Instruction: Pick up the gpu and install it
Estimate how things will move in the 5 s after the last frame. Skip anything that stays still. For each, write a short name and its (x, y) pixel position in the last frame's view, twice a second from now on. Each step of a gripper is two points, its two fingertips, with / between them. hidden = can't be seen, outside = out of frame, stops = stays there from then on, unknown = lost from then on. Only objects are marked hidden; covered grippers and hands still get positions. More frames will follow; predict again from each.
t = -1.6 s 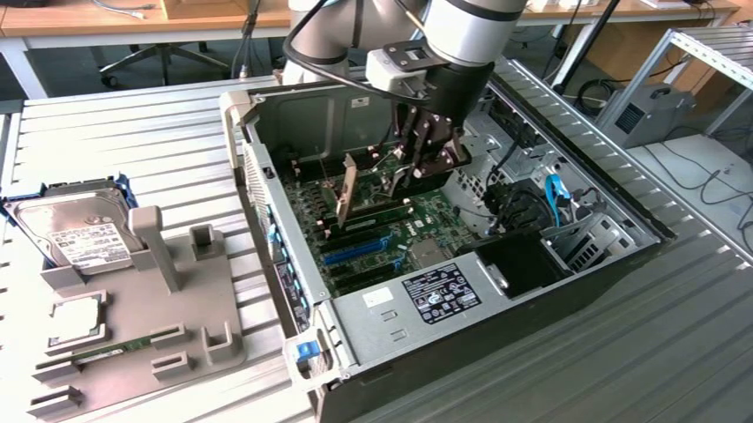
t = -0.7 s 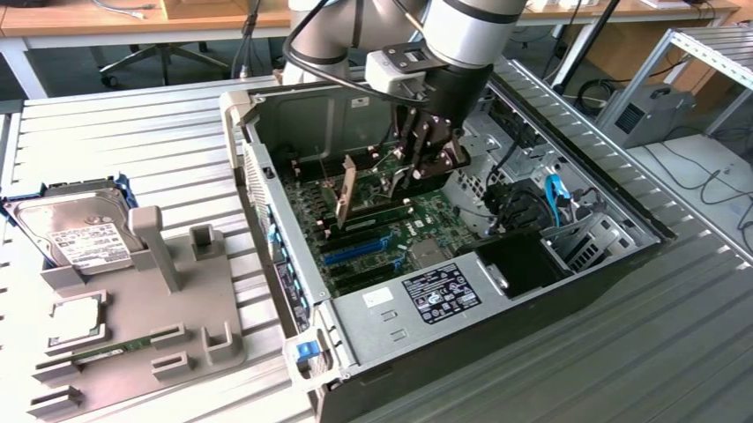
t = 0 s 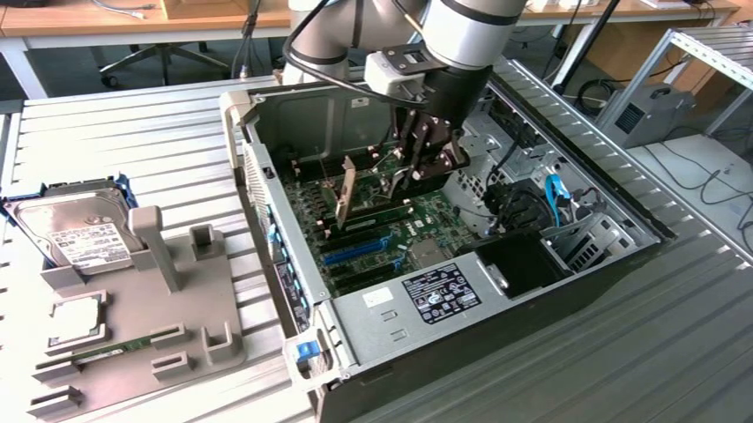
graphics card with metal bracket: (395, 186) (387, 192) (382, 198) (381, 202) (380, 204) (379, 204) (377, 205) stops
gripper: (404, 174)/(410, 183) (391, 179)/(397, 188) (392, 185)/(398, 194) (392, 187)/(399, 196) (390, 190)/(396, 200) (389, 191)/(395, 200) (387, 191)/(393, 201) stops

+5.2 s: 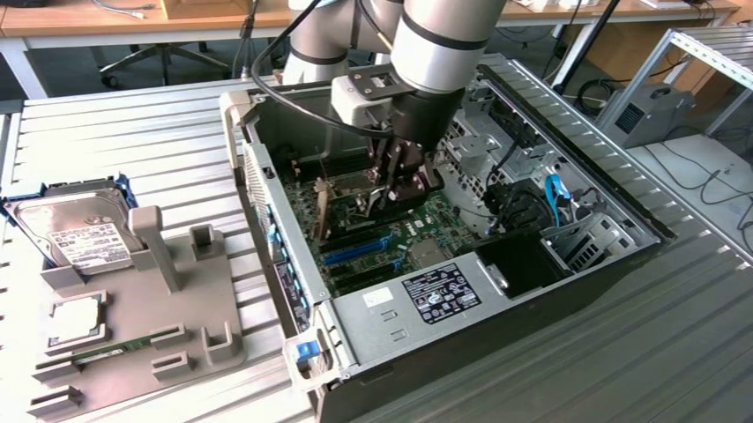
graphics card with metal bracket: (372, 207) (369, 208) (366, 209) (363, 210) (361, 211) (360, 214) (361, 216) (361, 219) (361, 222) (360, 225) (357, 229)
gripper: (381, 193)/(387, 203) (377, 194)/(383, 204) (376, 195)/(382, 204) (372, 196)/(378, 206) (370, 197)/(376, 207) (369, 198)/(375, 208) (369, 200)/(374, 210) (370, 205)/(375, 215) (370, 208)/(376, 218) (370, 213)/(374, 223) (367, 217)/(372, 227)

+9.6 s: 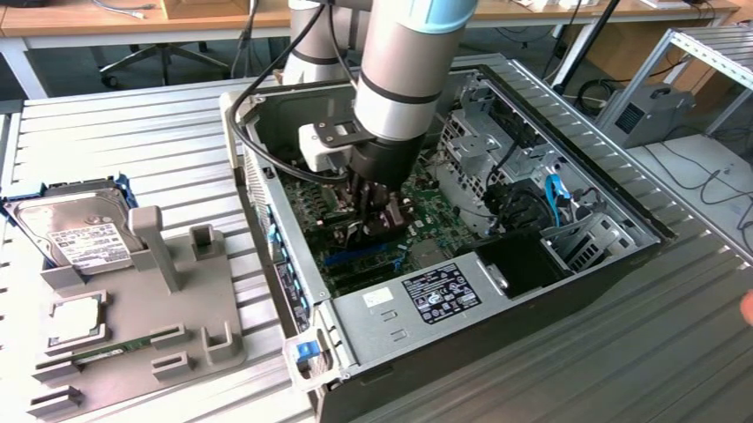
gripper: (360, 226)/(365, 235) (360, 228)/(364, 237) (359, 229)/(364, 239) (359, 230)/(364, 239) (359, 229)/(364, 239) (356, 224)/(367, 244) (356, 217)/(368, 238) (357, 206)/(368, 226) (362, 206)/(370, 219) (374, 210)/(375, 210) (375, 210)/(375, 210)

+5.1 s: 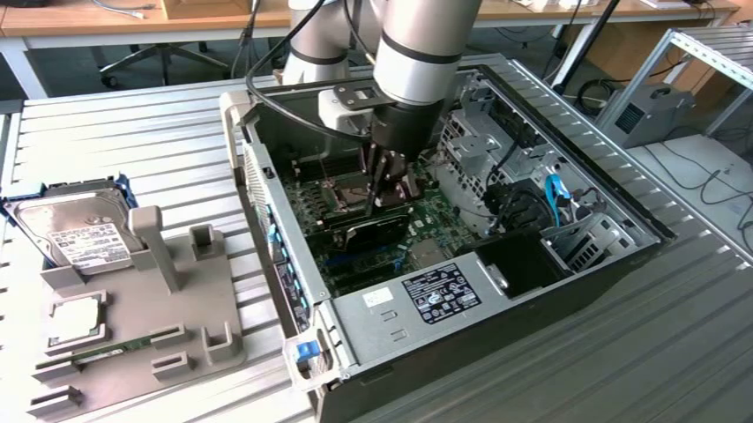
gripper: (375, 210)/(375, 210) (375, 210)/(375, 210) (364, 215)/(364, 215) (358, 219)/(359, 220) (354, 223)/(354, 223) (348, 227)/(349, 227) (347, 228)/(347, 229) (347, 229)/(347, 229) (346, 227)/(346, 227) (346, 226)/(347, 227) (351, 220)/(351, 221)

